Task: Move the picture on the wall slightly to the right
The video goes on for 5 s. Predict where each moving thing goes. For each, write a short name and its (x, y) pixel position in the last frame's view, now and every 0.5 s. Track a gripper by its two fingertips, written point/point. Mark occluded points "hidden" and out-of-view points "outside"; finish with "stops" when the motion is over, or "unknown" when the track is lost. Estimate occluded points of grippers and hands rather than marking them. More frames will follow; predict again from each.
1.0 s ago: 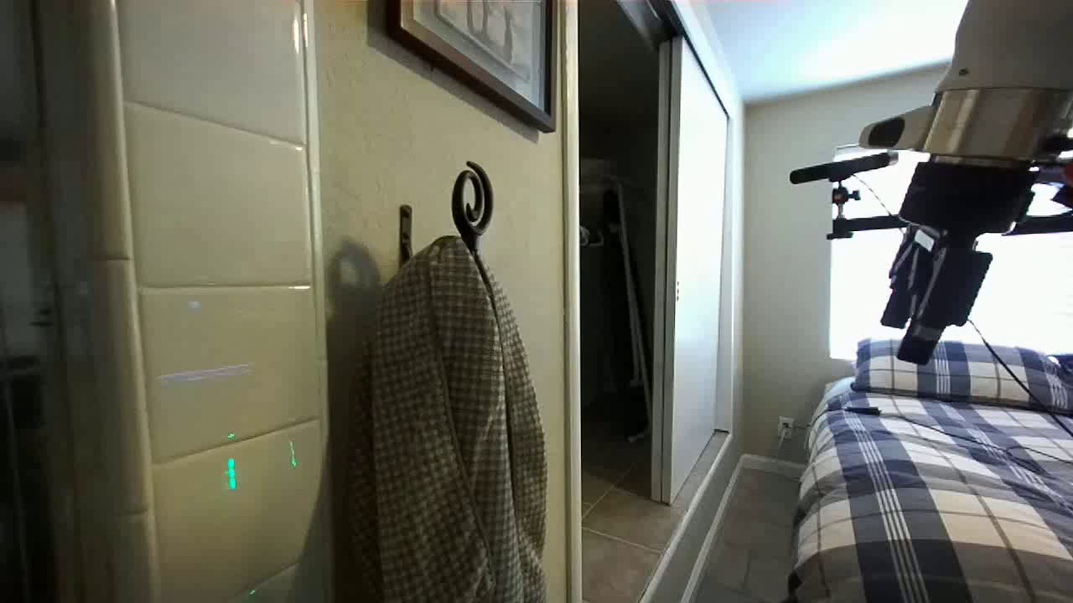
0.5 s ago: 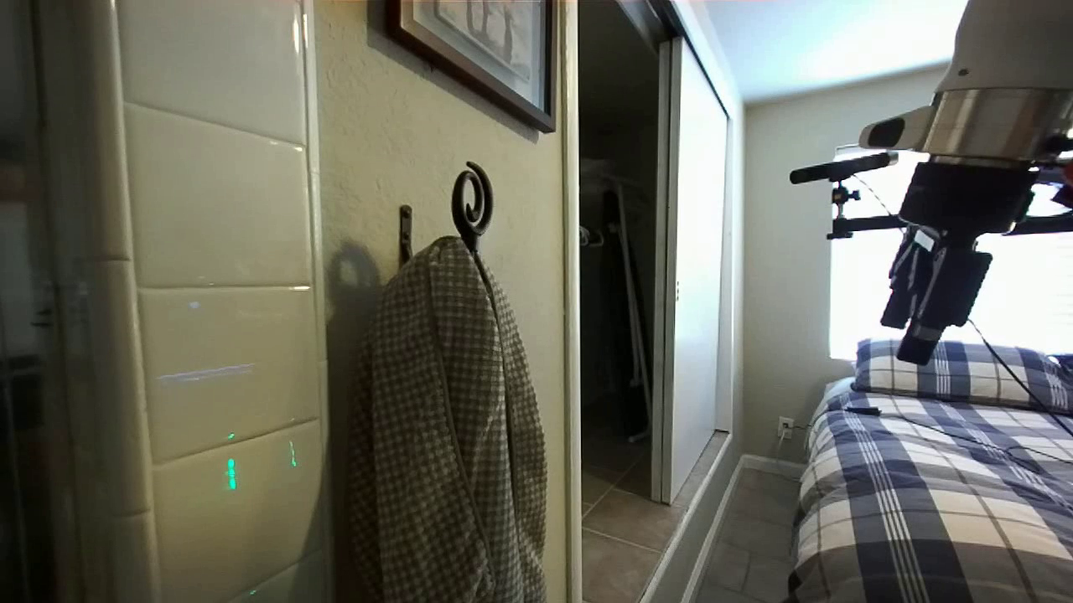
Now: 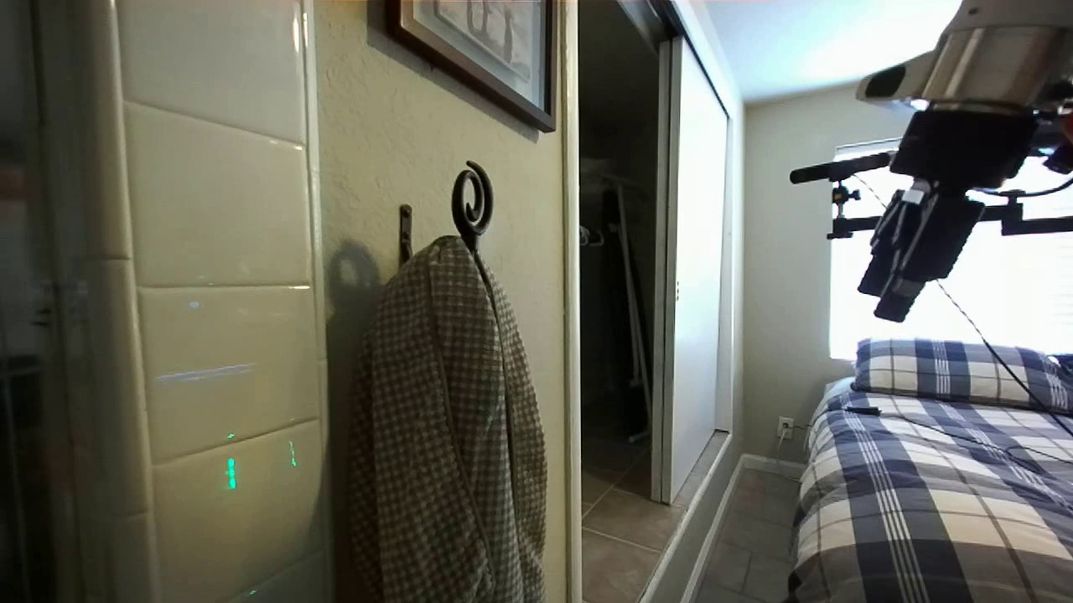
gripper: (869, 297)/(887, 321) (807, 170)/(809, 140) (716, 51)/outside (603, 22)/outside (550, 31)/outside (551, 27)/outside (548, 30)/outside (527, 34)/outside (497, 30)/outside (479, 39)/outside (466, 51)/outside

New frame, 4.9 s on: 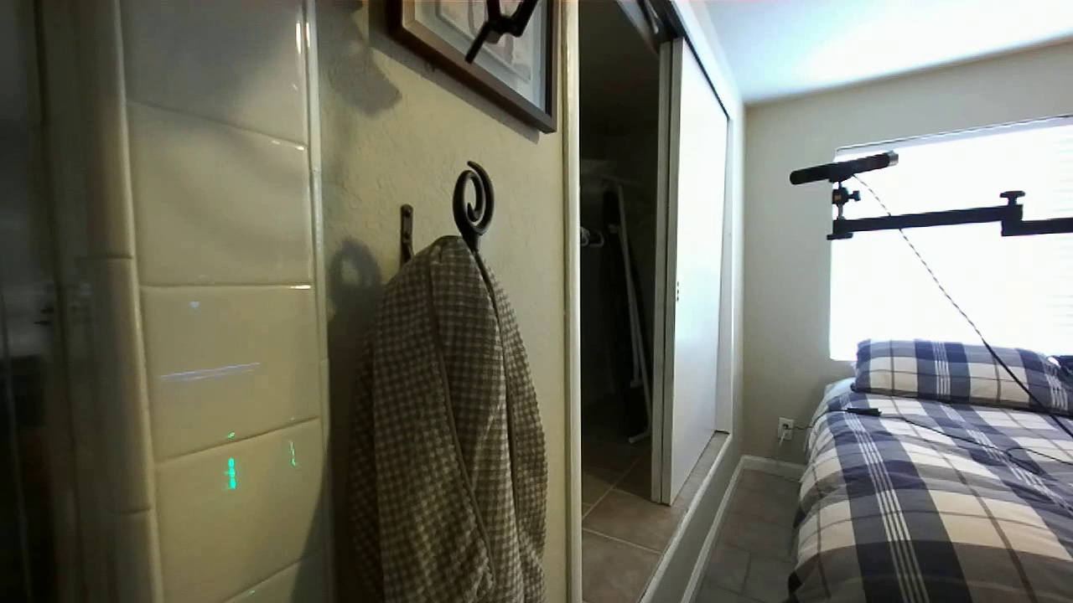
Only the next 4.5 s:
gripper: (468, 49)/outside (462, 56)/outside (462, 58)/outside (470, 58)/outside (476, 58)/outside (479, 59)/(405, 3) (466, 48)/outside (528, 67)/(438, 22) outside outside

